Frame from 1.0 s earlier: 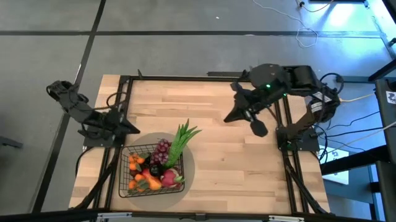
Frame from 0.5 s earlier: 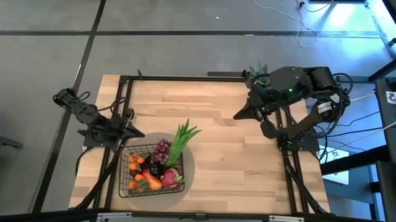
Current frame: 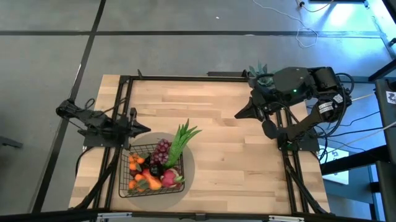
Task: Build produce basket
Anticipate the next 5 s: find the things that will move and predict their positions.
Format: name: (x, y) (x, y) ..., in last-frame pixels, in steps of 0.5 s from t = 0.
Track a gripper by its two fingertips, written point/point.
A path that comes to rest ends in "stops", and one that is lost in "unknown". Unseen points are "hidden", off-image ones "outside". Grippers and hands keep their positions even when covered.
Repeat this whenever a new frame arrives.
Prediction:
robot's left gripper: (150, 129)/(150, 129) (155, 122)/(155, 122) (157, 116)/(157, 116) (157, 115)/(157, 115) (155, 110)/(155, 110) stops
robot's right gripper: (236, 119)/(236, 119) (240, 114)/(240, 114) (252, 108)/(252, 108) (260, 113)/(260, 113) (264, 122)/(264, 122) (257, 130)/(257, 130) (253, 134)/(253, 134) stops

